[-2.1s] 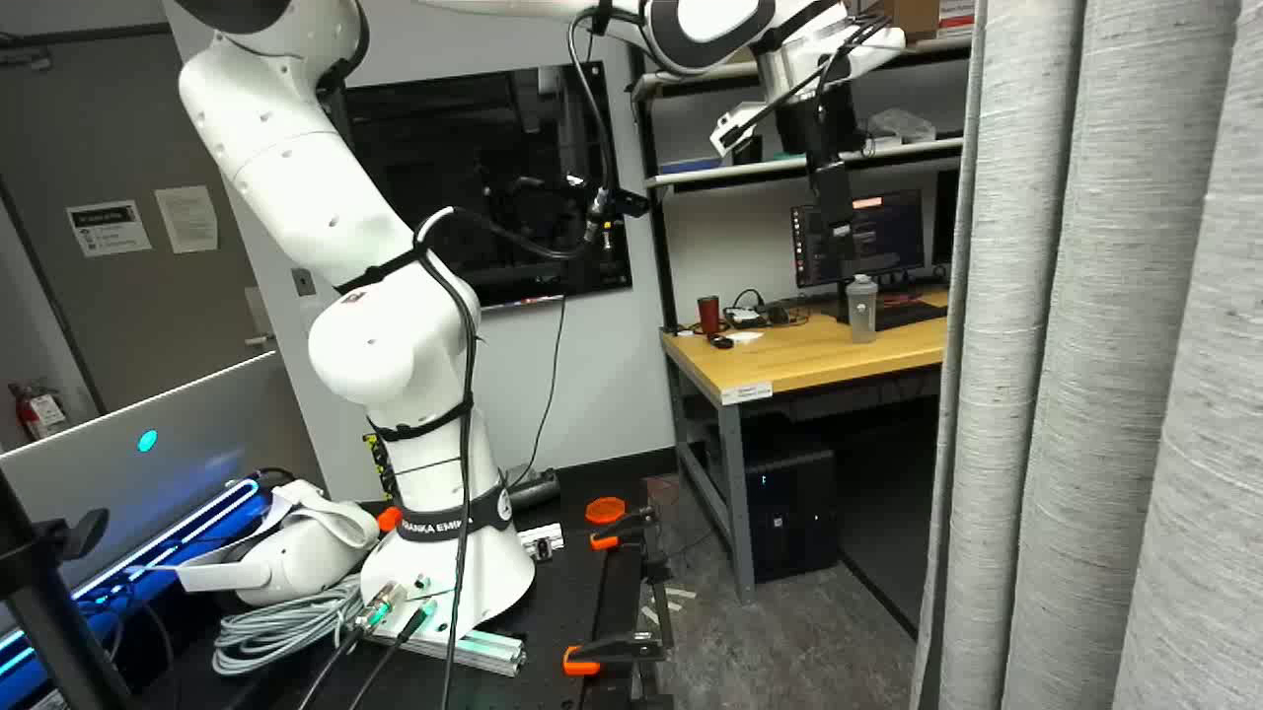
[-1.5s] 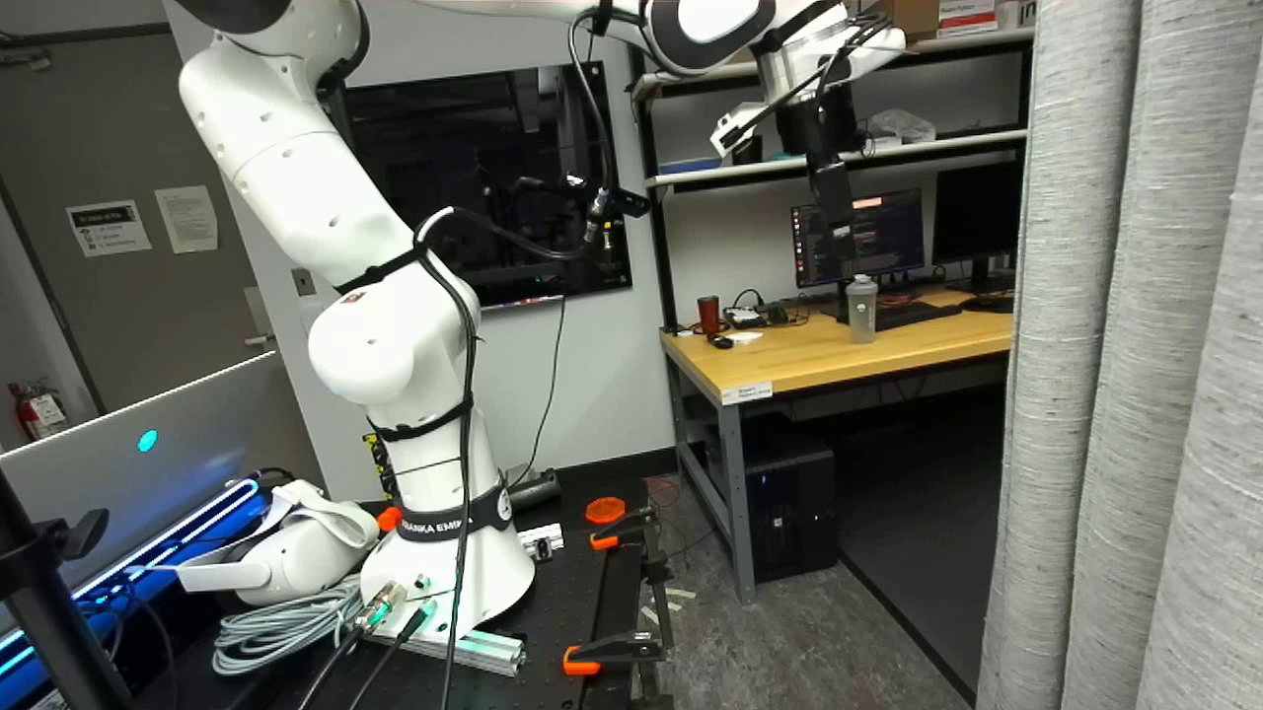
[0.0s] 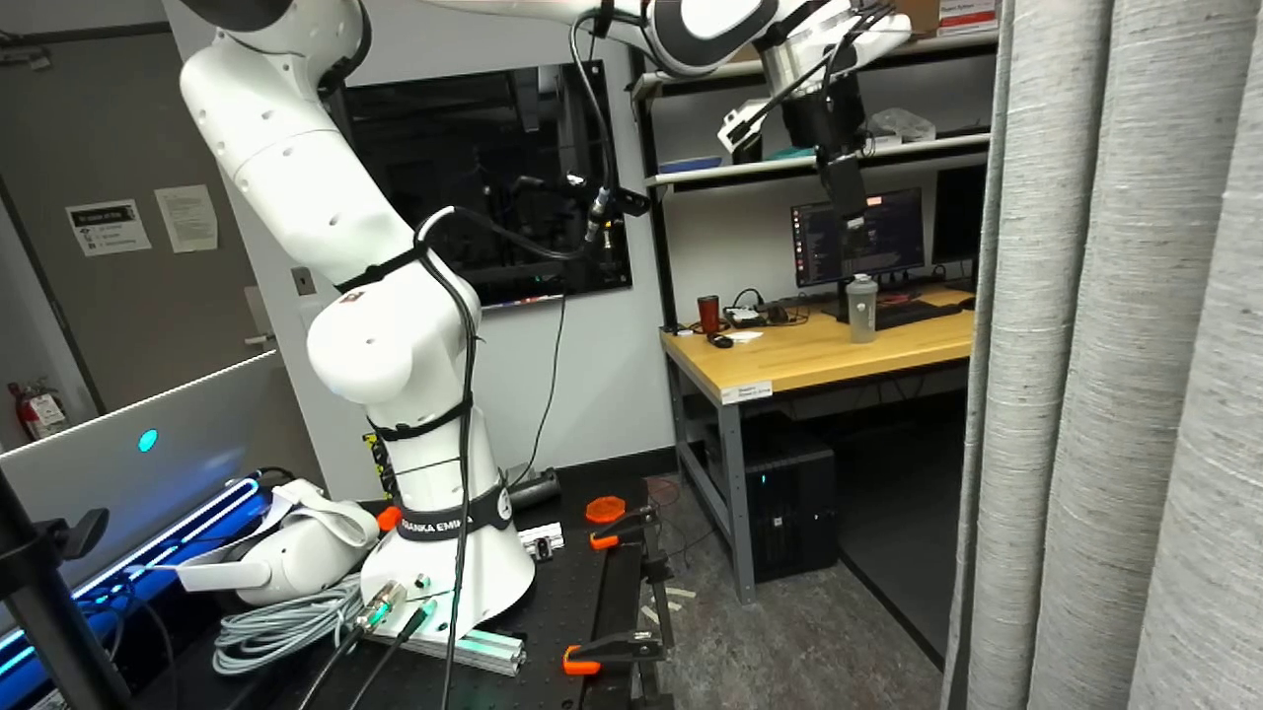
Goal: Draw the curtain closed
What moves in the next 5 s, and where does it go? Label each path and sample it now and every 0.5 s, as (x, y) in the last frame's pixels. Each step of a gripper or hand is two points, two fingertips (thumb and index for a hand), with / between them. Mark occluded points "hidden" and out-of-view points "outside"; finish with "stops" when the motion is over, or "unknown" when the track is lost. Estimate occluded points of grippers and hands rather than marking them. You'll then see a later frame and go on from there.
grey curtain: (1115, 363) (1117, 363) (1131, 363) (1134, 363) (1138, 366) (1140, 368) (1141, 368) (1141, 367) (1142, 369) (1146, 370) (1163, 367)
gripper: (858, 248)/(847, 228) (898, 190)/(884, 177) (904, 190)/(889, 177) (915, 194)/(901, 180) (1015, 202)/(998, 190) (1055, 219)/(1033, 214) (1062, 203)/(1034, 210) (988, 218)/(966, 228) (1028, 156)/(991, 176) outside/(1076, 18) outside

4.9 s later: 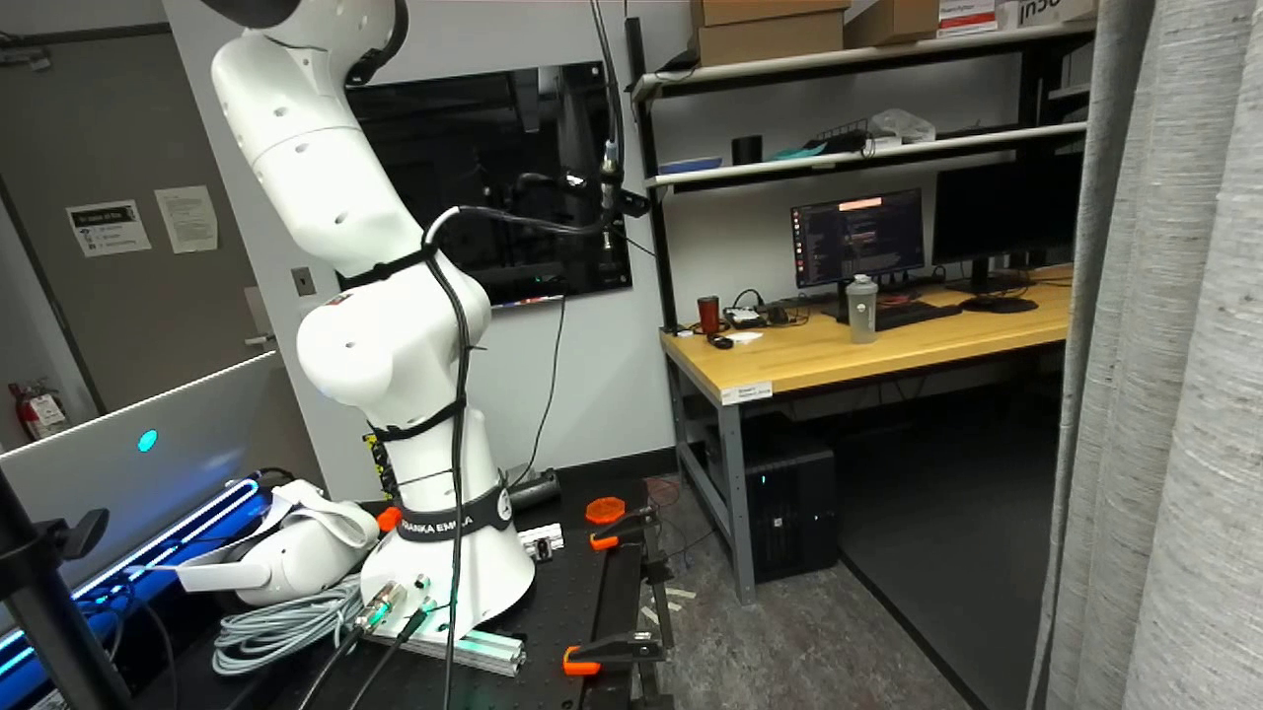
grey curtain: (1162, 367) (1170, 367) (1154, 368) (1143, 366) (1144, 363) (1139, 363) (1123, 363) (1102, 363) (1084, 360) (1048, 357) (1005, 353)
human hand: outside outside outside outside outside outside (28, 148)/(73, 146) (145, 185)/(183, 182) (229, 219)/(262, 212) outside outside
gripper: outside outside outside outside outside outside outside outside outside outside (736, 39)/(735, 39)

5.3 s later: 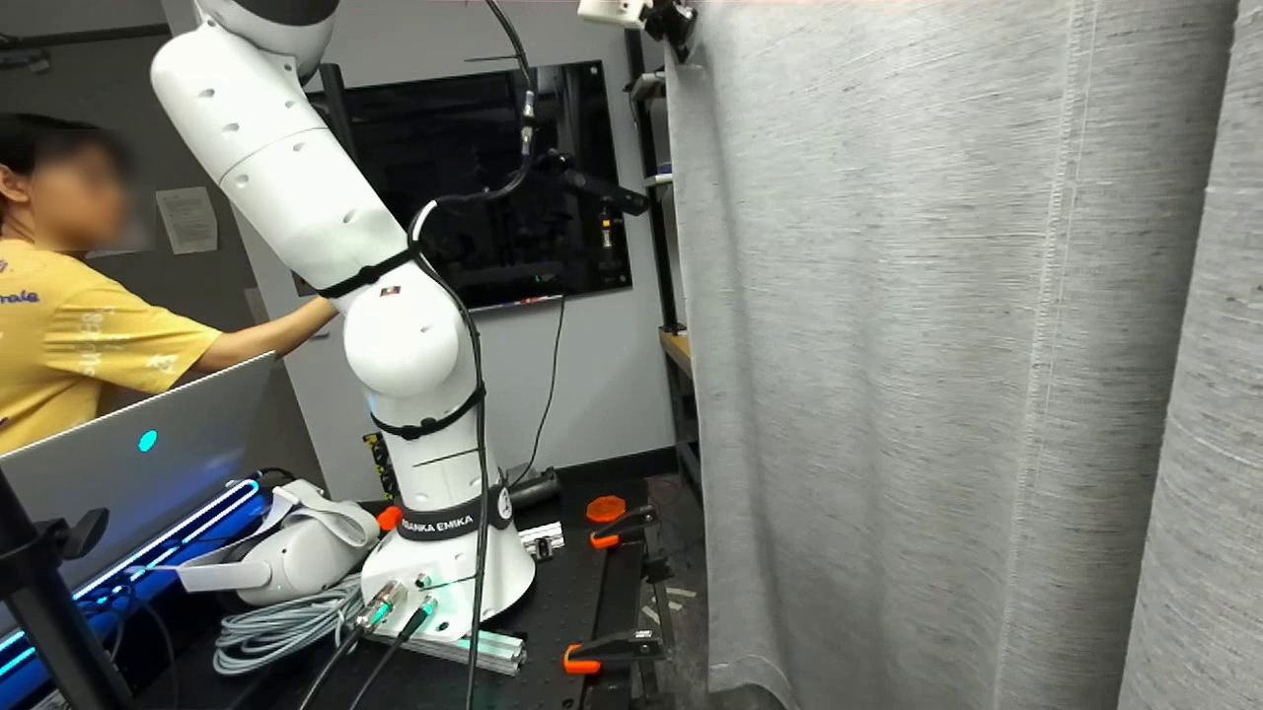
grey curtain: (977, 351) (955, 349) (951, 348) (956, 349) (964, 349) (974, 349) (979, 349) (982, 349) (984, 350) (994, 351) (1004, 353)
human hand: outside outside outside outside (340, 282)/(371, 281) (319, 278)/(349, 279) (296, 268)/(327, 265) (257, 259)/(288, 252) (231, 258)/(266, 251) (210, 264)/(250, 259) (186, 262)/(229, 265)
gripper: (687, 59)/(686, 59) (637, 65)/(637, 65) (627, 75)/(627, 75) (641, 75)/(641, 75) (663, 77)/(663, 77) (688, 78)/(687, 78) (701, 78)/(701, 78) (697, 77)/(697, 78) (707, 65)/(706, 65) (761, 54)/(760, 54) (788, 46)/(787, 46)

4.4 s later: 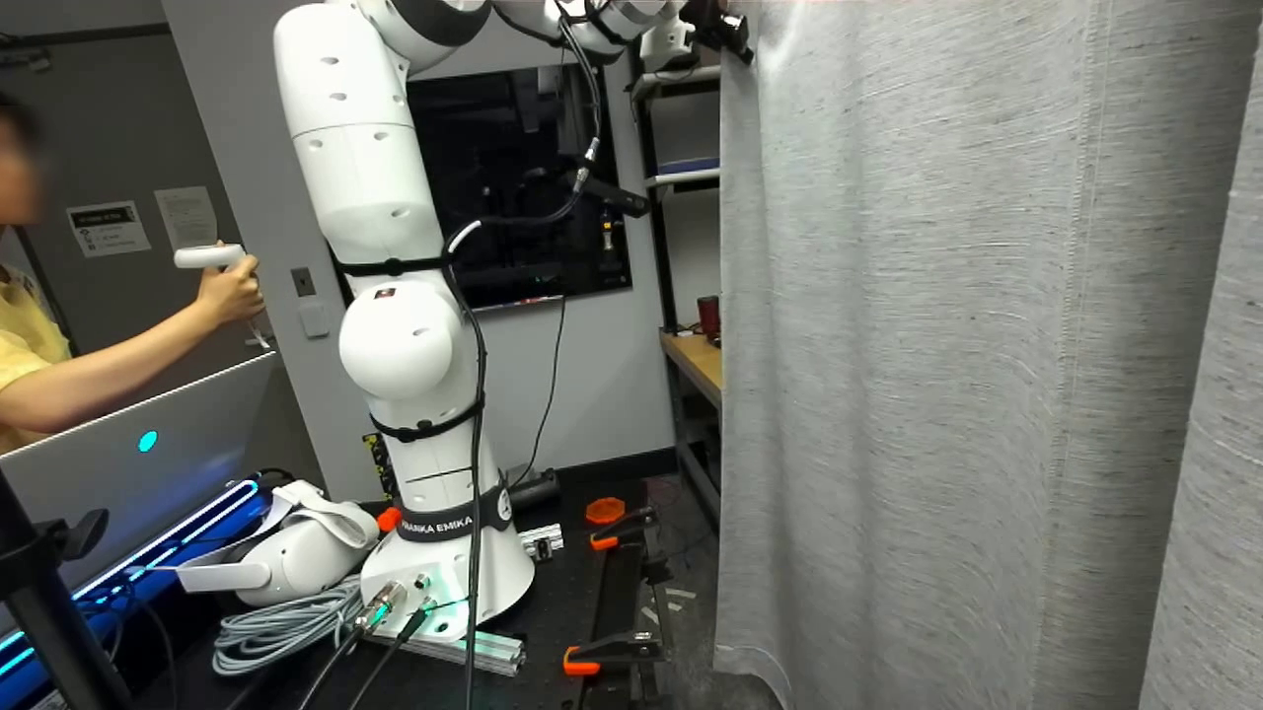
grey curtain: (993, 351) (1002, 352) (1011, 354) stops
human hand: (215, 264)/(255, 258) (191, 262)/(233, 264) (167, 260)/(212, 270) (148, 262)/(196, 277) (145, 282)/(201, 293) (143, 302)/(205, 308) (139, 308)/(206, 313) (98, 306)/(166, 316) (71, 313)/(143, 313) (80, 309)/(147, 307) (100, 300)/(160, 300)
gripper: (750, 56)/(749, 56) (783, 48)/(783, 48) (799, 26)/(799, 26) (808, 0)/(807, 1) outside outside outside outside outside stops

